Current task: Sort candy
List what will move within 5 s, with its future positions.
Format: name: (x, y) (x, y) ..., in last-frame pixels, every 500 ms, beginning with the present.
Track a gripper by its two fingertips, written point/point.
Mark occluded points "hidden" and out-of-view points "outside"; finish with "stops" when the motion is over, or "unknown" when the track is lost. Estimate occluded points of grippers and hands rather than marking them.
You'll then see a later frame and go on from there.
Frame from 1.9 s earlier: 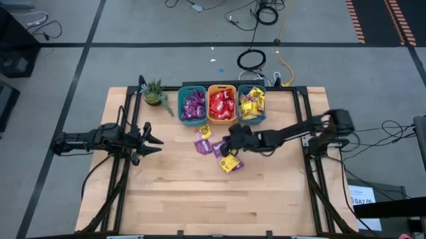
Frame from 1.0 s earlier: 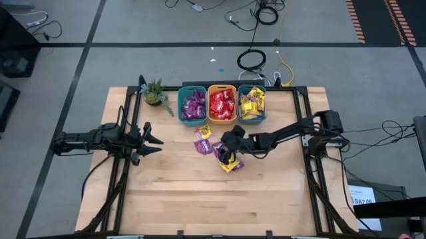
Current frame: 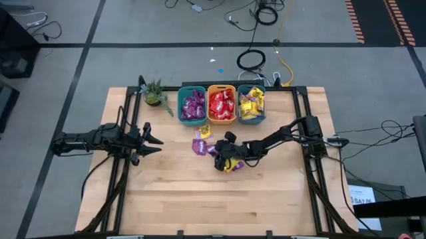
purple candy packet: (213, 151) (202, 128) (192, 106) (187, 94) (189, 99) stops
robot's right gripper: (215, 155)/(217, 150) (201, 132)/(203, 128) (186, 93)/(189, 90) (186, 95)/(189, 91) (186, 100)/(192, 93) (186, 100)/(193, 92) (194, 103)/(201, 95) (204, 136)/(209, 128) (194, 157)/(197, 148) (194, 156)/(194, 155) (191, 149)/(191, 149)

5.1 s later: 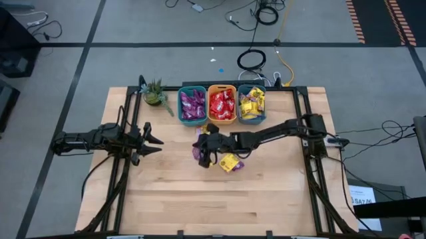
purple candy packet: (198, 153) (198, 153) (198, 152) (197, 152) (193, 129) (188, 90) (189, 97) (189, 102) stops
robot's right gripper: (193, 146)/(193, 146) (195, 143)/(196, 140) (197, 154)/(202, 142) (197, 161)/(201, 151) (188, 133)/(188, 132) (187, 91)/(187, 90) (190, 91)/(195, 87) (189, 93)/(196, 85) (204, 96)/(211, 88) (226, 139)/(232, 130) (222, 164)/(227, 155)

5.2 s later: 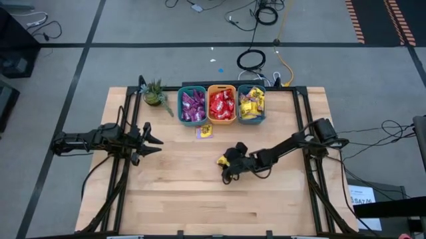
yellow candy packet: (225, 161) (232, 136) (241, 110) (248, 98) (249, 100) (248, 102) stops
purple candy packet: hidden hidden (238, 164) (238, 164) (238, 164) (235, 164) (231, 164) (226, 165) (198, 139) (179, 94) (185, 98)
robot's right gripper: (221, 165)/(226, 157) (223, 157)/(223, 157) (237, 105)/(237, 105) (245, 94)/(251, 92) (243, 96)/(254, 91) (235, 126)/(240, 117) (242, 158)/(244, 148) (229, 171)/(231, 162) (197, 142)/(197, 140) (179, 90)/(180, 88) (184, 100)/(190, 93)

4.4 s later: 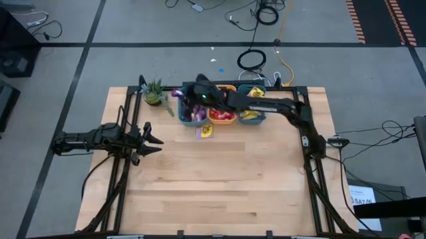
purple candy packet: (178, 94) (184, 97) (187, 100) stops
yellow candy packet with lilac edge: (204, 131) (204, 131) (204, 131) (204, 131) (204, 131) (204, 131) (203, 132) (199, 138) (201, 138) (237, 105) (248, 102)
robot's right gripper: (179, 93)/(180, 91) (185, 99)/(189, 93) (183, 100)/(190, 91) (192, 105)/(199, 95) (215, 127)/(225, 116) (200, 146)/(211, 138) (201, 131)/(211, 126) (197, 141)/(203, 136) (201, 150)/(202, 150) (247, 94)/(247, 94) (255, 96)/(260, 95)

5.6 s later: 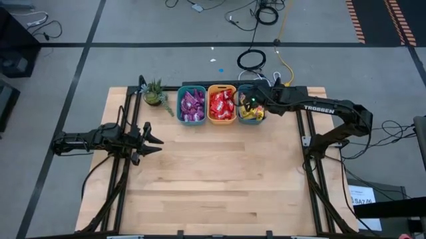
robot's left gripper: (164, 144)/(162, 150) (164, 144)/(162, 150) (166, 138)/(165, 144) (168, 136)/(168, 142) (168, 136)/(168, 142) (168, 136)/(168, 142) (168, 135)/(168, 141) (168, 135)/(168, 141) (168, 135)/(168, 141) (168, 135)/(168, 141) (166, 126)/(167, 131)
robot's right gripper: (253, 96)/(264, 92) (251, 100)/(261, 95) (251, 100)/(261, 95) (245, 108)/(254, 102) (236, 131)/(241, 122) (254, 140)/(256, 132) (262, 136)/(266, 128) (269, 140)/(270, 130) (270, 144)/(269, 133) (268, 141)/(269, 130) (268, 140)/(269, 129)

